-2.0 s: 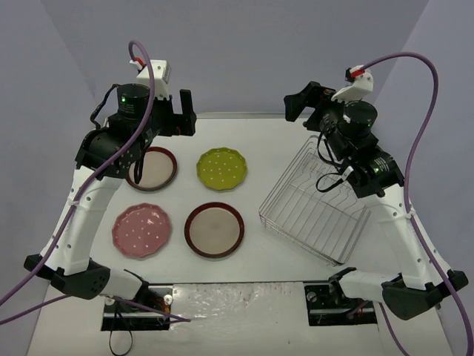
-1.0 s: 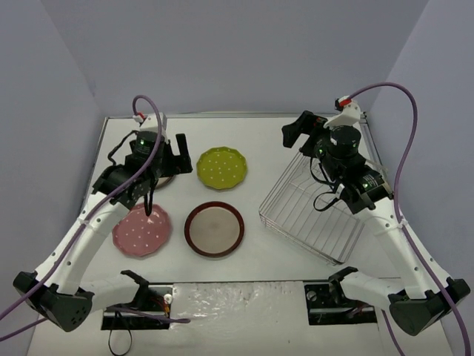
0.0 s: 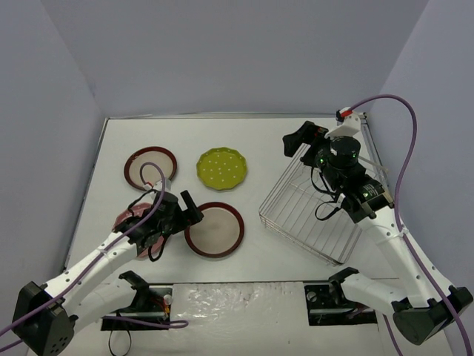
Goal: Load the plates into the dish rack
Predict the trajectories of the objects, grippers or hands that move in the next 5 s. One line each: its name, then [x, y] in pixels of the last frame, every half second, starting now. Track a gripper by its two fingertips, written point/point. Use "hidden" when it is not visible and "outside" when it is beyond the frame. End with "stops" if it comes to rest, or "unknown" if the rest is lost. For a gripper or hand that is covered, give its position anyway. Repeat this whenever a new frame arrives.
cream plate with dark red rim: [214, 230] [214, 230] [214, 230] [214, 230] [215, 230] [218, 229] [218, 228] [213, 227] [210, 227] [210, 223] [210, 220]
left gripper: [184, 191]/[202, 215] [184, 198]/[202, 222] [182, 207]/[201, 229] [183, 208]/[203, 230] [186, 211]/[205, 229] [192, 227]/[201, 235] [194, 235]/[196, 238] [189, 232]/[190, 235] [185, 229]/[186, 232] [186, 225]/[186, 228] [186, 221]/[186, 224]
right gripper: [287, 156]/[301, 161] [286, 157]/[301, 162] [286, 158]/[301, 163] [287, 159]/[301, 164] [287, 162]/[301, 167] [287, 164]/[301, 169] [287, 165]/[301, 170] [287, 165]/[301, 170] [287, 165]/[301, 171] [284, 171]/[298, 175] [276, 175]/[290, 181]

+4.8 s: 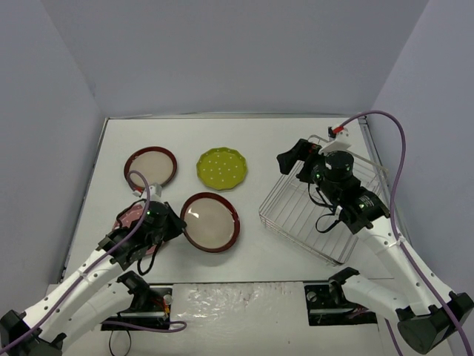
cream plate with dark red rim: [210, 222] [210, 217] [210, 211] [210, 205] [210, 199] [208, 197] [207, 193] [212, 195] [221, 193] [234, 185] [269, 162]
left gripper: [186, 223]/[186, 226] [185, 218]/[185, 221] [184, 212]/[184, 215] [184, 207]/[184, 210] [183, 201]/[183, 204] [180, 200]/[180, 203] [177, 196]/[180, 200] [179, 189]/[190, 195] [185, 180]/[198, 187] [190, 173]/[204, 181] [188, 172]/[203, 180]
right gripper: [282, 173]/[296, 177] [268, 178]/[283, 185] [254, 184]/[269, 194] [240, 189]/[256, 202] [230, 196]/[246, 207] [224, 197]/[237, 204] [226, 193]/[230, 195] [231, 193]/[234, 196] [240, 191]/[243, 194] [252, 183]/[255, 187] [285, 166]/[288, 170]

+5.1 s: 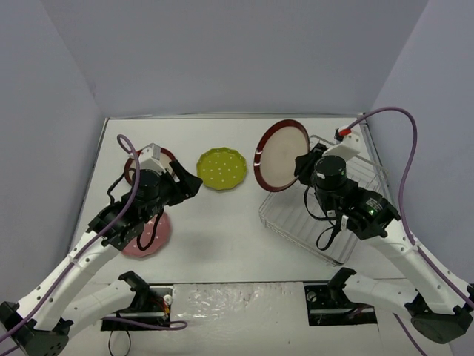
cream plate with dark red rim: [281, 156] [335, 163] [360, 174] [359, 180] [362, 182] [365, 180] [368, 181] [365, 183] [360, 186] stops
left gripper: [187, 172]/[202, 180] [191, 174]/[206, 187] [195, 175]/[212, 191] [197, 175]/[215, 191] [198, 174]/[217, 191] [201, 174]/[219, 191] [204, 173]/[221, 190] [206, 173]/[223, 190] stops
right gripper: [295, 162]/[299, 165] [342, 162]/[346, 165] [364, 168]/[368, 171] [363, 171]/[366, 174] [367, 171]/[370, 174] [370, 169]/[374, 172] [373, 169]/[376, 172] [371, 171]/[375, 174] [366, 174]/[370, 177] [363, 176]/[367, 179] [357, 174]/[370, 180]

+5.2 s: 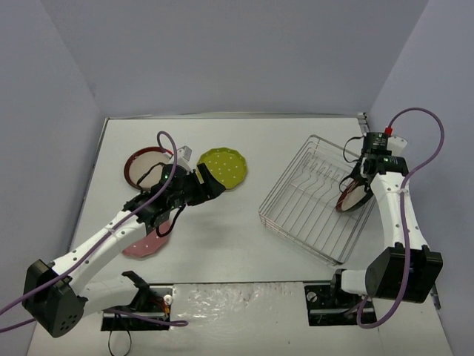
left gripper: [207, 171]/[225, 188] [207, 171]/[225, 188] [207, 170]/[225, 187] [206, 144]/[220, 167] [203, 139]/[213, 160] [199, 150]/[206, 167] [200, 156]/[205, 170] [199, 163]/[202, 172] [199, 165]/[202, 171] [200, 168]/[202, 172] [202, 171]/[202, 173]
right gripper: [353, 174]/[372, 180] [359, 166]/[381, 175] [356, 155]/[379, 167] [276, 150]/[292, 154] [267, 146]/[283, 150] [264, 147]/[280, 151] [264, 148]/[279, 152] [263, 150]/[278, 154] stops

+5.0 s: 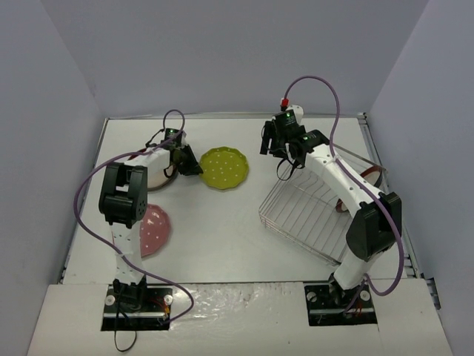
green polka-dot plate: [224, 168] [224, 167] [224, 167] [224, 162] [223, 159] [223, 154] [223, 150] [223, 145] [224, 146] [225, 147] [230, 144]
left gripper: [201, 171]/[202, 173] [203, 172]/[203, 174] [204, 171]/[204, 174] [204, 167]/[204, 169] [203, 164]/[203, 167] [202, 159]/[202, 161] [202, 155]/[202, 158] [202, 150]/[202, 152] [204, 143]/[200, 149] [205, 137]/[197, 145] [202, 133]/[194, 143]
right gripper: [261, 154]/[276, 156] [257, 156]/[271, 158] [253, 155]/[267, 157] [248, 156]/[262, 157] [243, 155]/[257, 157] [239, 151]/[254, 157] [235, 149]/[250, 160] [234, 142]/[248, 157] [233, 145]/[244, 155] [233, 147]/[241, 153] [237, 146]/[242, 149]

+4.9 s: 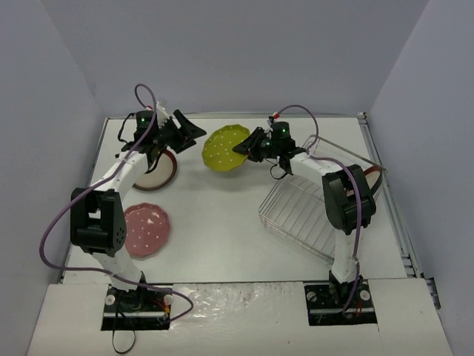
green polka-dot plate: [226, 148] [247, 132] [284, 139] [327, 158] [348, 167] [348, 170] [348, 172] [348, 175] [345, 177] [342, 179] [340, 180]
left gripper: [206, 133]/[196, 143] [186, 135]/[190, 144] [179, 141]/[189, 151] [180, 149]/[191, 160] stops
right gripper: [233, 149]/[238, 152] [253, 134]/[258, 137] [290, 138]/[294, 141] [334, 153]/[337, 156] [353, 160]/[357, 163] [353, 162]/[357, 165] [353, 165]/[357, 168] [353, 167]/[357, 170] [351, 168]/[355, 171] [347, 170]/[351, 173] [345, 170]/[350, 174]

